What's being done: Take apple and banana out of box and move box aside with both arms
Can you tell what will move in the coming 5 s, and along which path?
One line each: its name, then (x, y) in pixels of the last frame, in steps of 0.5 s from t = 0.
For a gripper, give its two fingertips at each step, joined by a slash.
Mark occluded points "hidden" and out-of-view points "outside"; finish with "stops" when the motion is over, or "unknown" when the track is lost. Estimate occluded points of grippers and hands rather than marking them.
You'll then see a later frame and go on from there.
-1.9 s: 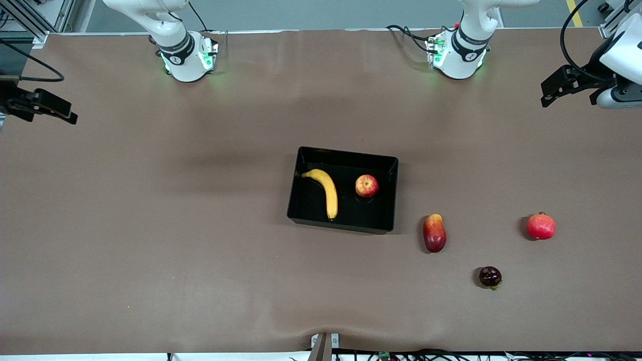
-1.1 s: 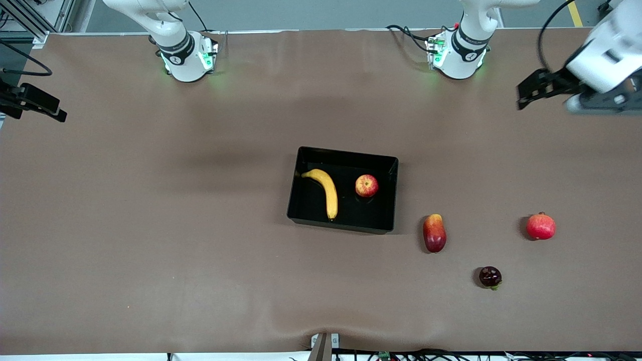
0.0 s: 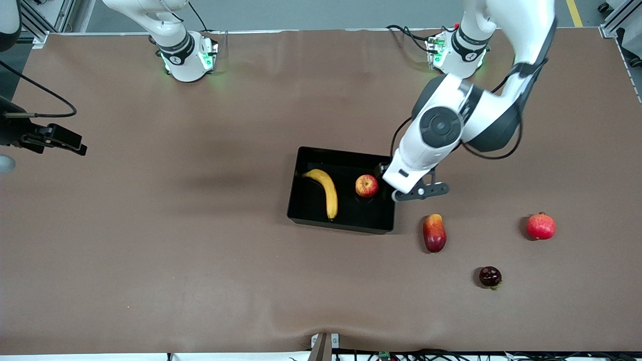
red-yellow apple: (367, 186) (367, 186) (367, 186) hidden hidden hidden (455, 196) (507, 199) (517, 204) (512, 210) (510, 212)
robot's left gripper: (384, 177)/(415, 171) (370, 192)/(397, 184) (360, 189)/(385, 177) (354, 193)/(377, 181) (355, 194)/(373, 184) (372, 197)/(394, 186) (461, 203)/(485, 193) (509, 204)/(531, 195) (514, 206)/(535, 200) (503, 215)/(522, 210) (496, 214)/(521, 208)
robot's right gripper: (45, 150)/(84, 151) (50, 151)/(88, 152) (53, 152)/(92, 153) (58, 154)/(96, 155) (60, 155)/(98, 155) (60, 155)/(99, 155) (61, 155)/(100, 155) (66, 156)/(105, 155) (77, 166)/(115, 165) (88, 172)/(125, 171) (81, 172)/(118, 172)

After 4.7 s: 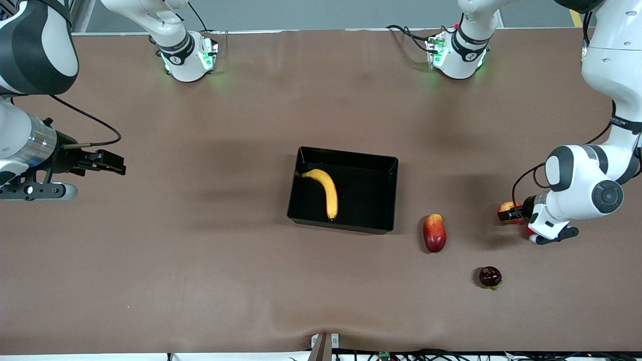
robot's left gripper: (501, 216)/(521, 211) (495, 207)/(523, 203) (443, 189)/(473, 187) (355, 180)/(384, 180) (323, 188)/(351, 185) (315, 194)/(341, 191) (313, 195)/(339, 193) (313, 195)/(339, 193) (311, 195)/(336, 193) (316, 196)/(331, 195) (322, 196)/(333, 195)
robot's right gripper: (86, 172)/(123, 171) (75, 172)/(112, 172) (70, 172)/(106, 173) (68, 172)/(105, 173) (68, 172)/(105, 173) (68, 172)/(105, 173) (86, 179)/(121, 179) (140, 205)/(171, 204) (187, 203)/(217, 201) stops

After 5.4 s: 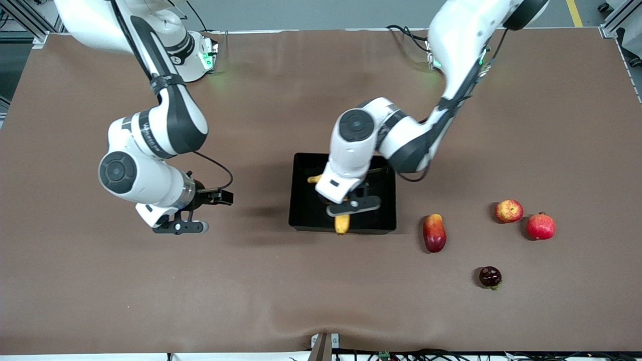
yellow banana: (333, 202) (396, 208) (456, 201) (472, 201) (466, 210) stops
black plastic box: (343, 193) (343, 193) (343, 193) (343, 193) (343, 193) (343, 193) (335, 195) (304, 204) (229, 212) (156, 211) (129, 211)
robot's left gripper: (335, 206)/(347, 204) (397, 211)/(410, 209) (463, 202)/(476, 201) (476, 204)/(488, 203) (465, 215)/(476, 214) (463, 213)/(492, 211) (484, 197)/(519, 190) (512, 180)/(552, 170) (531, 136)/(578, 128) (543, 119)/(591, 114) (545, 109)/(592, 103)
robot's right gripper: (200, 203)/(229, 202) (223, 202)/(252, 200) (256, 205)/(284, 205) (279, 198)/(305, 198) (284, 194)/(311, 195) (288, 195)/(306, 195) (296, 198)/(296, 198) (260, 204)/(261, 204) (178, 217)/(179, 217) (105, 214)/(106, 214) (83, 215)/(83, 215)

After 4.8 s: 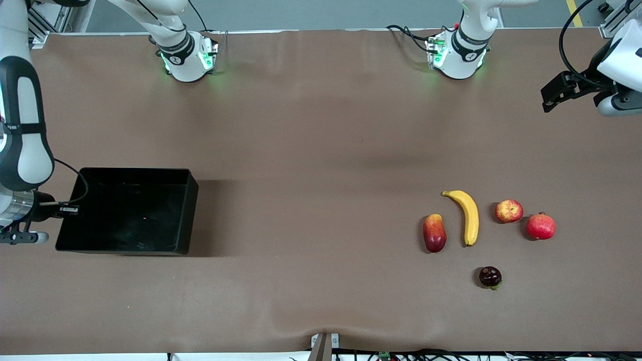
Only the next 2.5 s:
robot's right gripper: (83, 216)/(84, 216) (93, 212)/(93, 212) (74, 221)/(91, 220) (63, 214)/(94, 210) (54, 168)/(90, 166) (43, 135)/(82, 135)

